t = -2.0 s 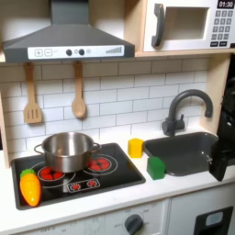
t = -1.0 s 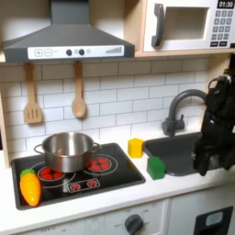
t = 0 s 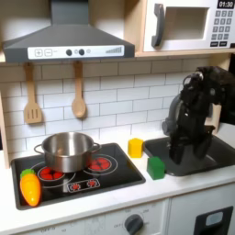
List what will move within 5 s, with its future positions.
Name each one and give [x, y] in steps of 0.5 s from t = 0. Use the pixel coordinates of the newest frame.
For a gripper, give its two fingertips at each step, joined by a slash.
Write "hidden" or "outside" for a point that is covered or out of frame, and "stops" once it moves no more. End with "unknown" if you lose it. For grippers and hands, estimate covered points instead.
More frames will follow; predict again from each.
gripper: [176, 161]/[195, 156] [166, 154]/[184, 149] [160, 153]/[178, 148] [153, 155]/[170, 150] [153, 157]/[170, 153] [152, 159]/[168, 156] [147, 162]/[164, 158] [143, 161]/[160, 157] [138, 158]/[154, 154] [131, 152]/[147, 148] [126, 148]/[142, 144]

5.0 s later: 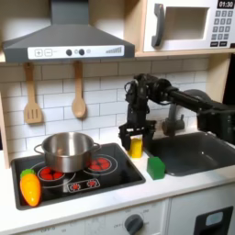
yellow block: [135, 148] [134, 148] [133, 147] [132, 147] [131, 144] stops
gripper: [126, 148]/[142, 144] [123, 149]/[140, 146] [123, 154]/[139, 152] [123, 156]/[137, 154] [128, 156]/[130, 155] [128, 157]/[133, 156] [120, 152]/[138, 151] [121, 149]/[139, 149] [127, 147]/[144, 147] [125, 143]/[142, 143] [123, 142]/[140, 142]

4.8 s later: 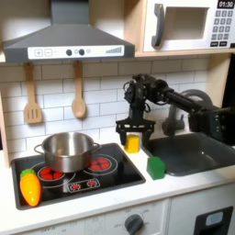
yellow block: [132, 144] [132, 144] [132, 144] [132, 144] [134, 145] [135, 141] [136, 137] [130, 137] [122, 137] [113, 133] [102, 129]
gripper: [123, 142]/[140, 142] [122, 143]/[139, 143] [122, 144]/[138, 143] [123, 144]/[135, 144] [126, 147]/[138, 146] [127, 140]/[140, 140] [127, 137]/[140, 136] [122, 137]/[135, 135] [114, 137]/[128, 134] [105, 132]/[119, 129] [94, 130]/[107, 127]

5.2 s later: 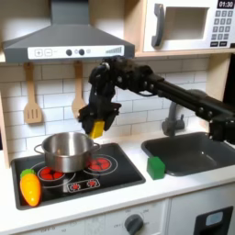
yellow block: [96, 130] [85, 133] [76, 136] [64, 150] stops
gripper: [88, 129]/[101, 126] [76, 133]/[89, 130] [68, 135]/[81, 132] [66, 138]/[83, 135] [83, 133]/[101, 128] [104, 131]/[122, 126] [126, 136]/[145, 131] [138, 143]/[157, 140] [144, 152]/[163, 149] [146, 158]/[165, 156] [146, 160]/[165, 159]

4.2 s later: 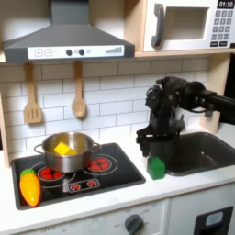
green block: [156, 168] [156, 168] [156, 168] [156, 168] [156, 168] [157, 168] [159, 164] [164, 158] [168, 154] [168, 152] [157, 150]
gripper: [145, 153]/[164, 151] [146, 158]/[165, 156] [146, 162]/[165, 161] [147, 168]/[165, 166] [146, 171]/[163, 169] [151, 170]/[160, 169] [151, 164]/[161, 162] [155, 157]/[165, 155] [159, 155]/[169, 153] [159, 151]/[169, 149] [150, 150]/[160, 147]

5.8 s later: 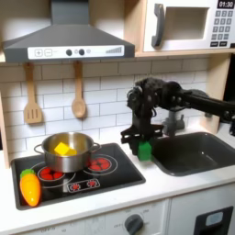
green block: [144, 151] [140, 156] [137, 160] [135, 162] [134, 163] stops
gripper: [136, 151]/[145, 149] [132, 156]/[141, 154] [129, 161]/[138, 159] [124, 159]/[141, 156] [117, 154]/[135, 151] [107, 144]/[125, 142] [96, 140]/[114, 138] [91, 138]/[109, 137] [87, 144]/[105, 142] [90, 146]/[100, 145] [94, 147]/[101, 146]

